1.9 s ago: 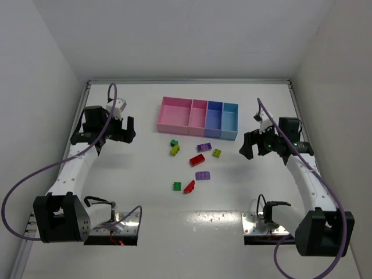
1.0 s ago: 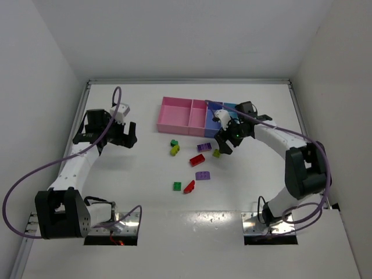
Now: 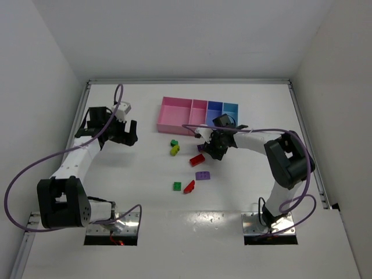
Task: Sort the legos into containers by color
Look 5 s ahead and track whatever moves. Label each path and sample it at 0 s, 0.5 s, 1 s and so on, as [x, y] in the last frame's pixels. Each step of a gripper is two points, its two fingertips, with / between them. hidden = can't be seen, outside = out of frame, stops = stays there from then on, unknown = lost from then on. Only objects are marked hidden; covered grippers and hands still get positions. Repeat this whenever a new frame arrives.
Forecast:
lime oblong lego brick: [175, 150] [175, 150] [175, 150] [175, 150] [175, 150] hidden hidden hidden hidden [226, 114] [229, 116]
robot's left gripper: [120, 132]/[137, 138] [121, 133]/[137, 139] [121, 132]/[137, 138] [120, 131]/[137, 137] [122, 130]/[138, 137] [165, 142]/[173, 153] [169, 149]/[177, 156] [171, 149]/[179, 156] [185, 151]/[188, 154] [220, 113]/[223, 117] [226, 118]/[229, 122]
robot's right gripper: [214, 157]/[218, 147] [216, 156]/[218, 151] [214, 120]/[217, 114] [227, 116]/[231, 112] [224, 121]/[232, 113] [227, 130]/[237, 122] [230, 135]/[240, 129] [230, 135]/[241, 128] [233, 135]/[243, 129] [246, 126]/[259, 123] [253, 127]/[266, 126]

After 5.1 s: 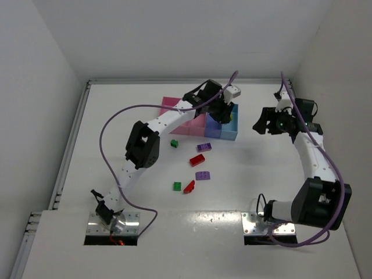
lime oblong lego brick: [230, 117] [226, 125] hidden hidden hidden hidden [226, 126] stops
dark purple lego brick: [204, 147] [204, 147] [204, 147] [204, 147] [204, 147] [204, 147] hidden hidden [216, 118] [216, 124] [216, 124]
robot's left gripper: [226, 118]/[230, 122] [223, 117]/[232, 125] [163, 66]/[178, 71] [140, 91]/[153, 92] [140, 91]/[152, 91] [140, 91]/[152, 91] [143, 98]/[156, 99] [144, 95]/[156, 96] [146, 96]/[160, 99] [191, 131]/[196, 146] [205, 163]/[204, 178]
robot's right gripper: [253, 127]/[266, 126] [244, 133]/[255, 130] [215, 152]/[220, 142] [205, 150]/[206, 140] [205, 154]/[205, 144] [203, 150]/[203, 145] [203, 112]/[206, 108] [209, 114]/[214, 111] [208, 115]/[221, 110] [226, 103]/[242, 100] [263, 116]/[280, 118]

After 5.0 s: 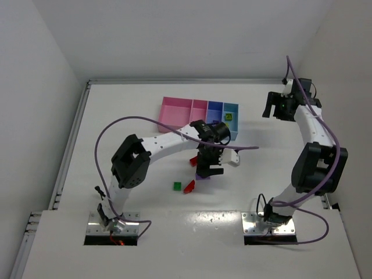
flat purple lego plate: [203, 176] [203, 176] [203, 176] [203, 176] hidden [216, 119] [215, 124] [213, 127] [213, 127] [213, 127] hidden
robot's left gripper: [206, 162]/[204, 178] [205, 165]/[203, 179] [205, 170]/[203, 184] [206, 174]/[205, 180] [221, 122]/[223, 129] [217, 113]/[221, 117] [214, 112]/[225, 120] [201, 95]/[215, 103] [111, 88]/[127, 87] [113, 99]/[127, 97] [114, 99]/[127, 96]
robot's right gripper: [263, 116]/[281, 118] [260, 115]/[277, 118] [260, 115]/[277, 118] [260, 116]/[277, 118] [260, 115]/[277, 118] [260, 116]/[277, 118] [259, 117]/[275, 119] [236, 122]/[250, 118] [195, 145]/[195, 132] [200, 161]/[197, 149] [201, 165]/[197, 154]

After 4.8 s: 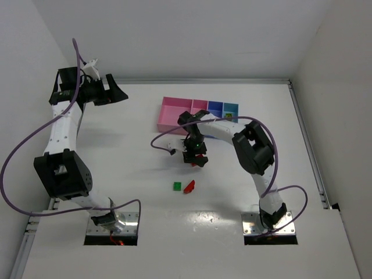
red rectangular lego brick: [197, 160] [196, 160] [188, 126] [193, 117] [199, 120] [198, 121] stops
robot's left gripper: [114, 98]/[127, 96] [114, 99]/[127, 96] [114, 98]/[127, 95] [114, 97]/[127, 94] [118, 96]/[132, 96] [174, 125]/[181, 137] [189, 169]/[193, 183] [185, 182]/[188, 193] [188, 189]/[189, 192] [196, 110]/[199, 113] [198, 116]/[201, 118]
robot's right gripper: [202, 166]/[198, 154] [200, 163]/[198, 157] [187, 134]/[188, 128] [196, 118]/[201, 115] [190, 119]/[203, 114] [226, 93]/[243, 88] [260, 108]/[279, 108] [260, 107]/[278, 107] [259, 108]/[276, 108] [256, 110]/[274, 110] [256, 111]/[273, 111]

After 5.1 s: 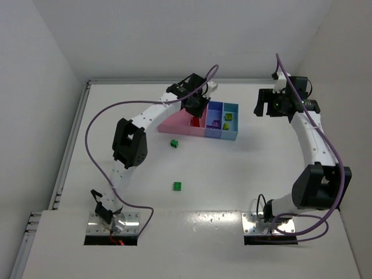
small green lego brick: [174, 143] [174, 143] [174, 143] [174, 143] [174, 143] [174, 143] hidden hidden hidden [174, 124] [174, 124]
robot's left gripper: [198, 114]/[201, 116] [194, 108]/[204, 114] [118, 77]/[134, 78] [106, 92]/[121, 90] [110, 93]/[124, 92] [110, 93]/[124, 92] [110, 94]/[124, 93] [98, 103]/[112, 100] [99, 103]/[115, 101] [125, 106]/[138, 111] [165, 154]/[167, 169]
robot's right gripper: [256, 111]/[273, 111] [251, 112]/[267, 111] [199, 145]/[207, 135] [181, 145]/[186, 137] [173, 140]/[179, 132] [172, 144]/[178, 136] [174, 145]/[176, 141] [167, 130]/[170, 127] [172, 118]/[175, 115] [172, 115]/[182, 105] [238, 98]/[253, 92]

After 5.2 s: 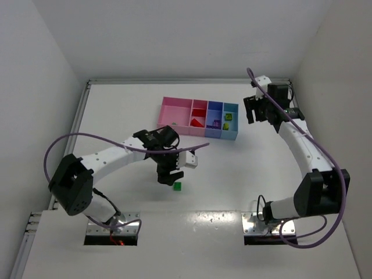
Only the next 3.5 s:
green square lego brick: [177, 186] hidden hidden hidden hidden hidden hidden [179, 115]
robot's left gripper: [173, 171]/[172, 185] [178, 184]/[176, 197] [181, 180]/[179, 193] [180, 182]/[178, 195] [179, 183]/[179, 190] [179, 104]/[183, 110] [174, 102]/[179, 104] [171, 102]/[185, 107]
robot's right gripper: [248, 115]/[264, 110] [252, 117]/[268, 113] [254, 118]/[269, 114] [254, 118]/[270, 115] [253, 119]/[269, 116] [250, 122]/[265, 119] [250, 124]/[264, 121] [249, 124]/[264, 122]

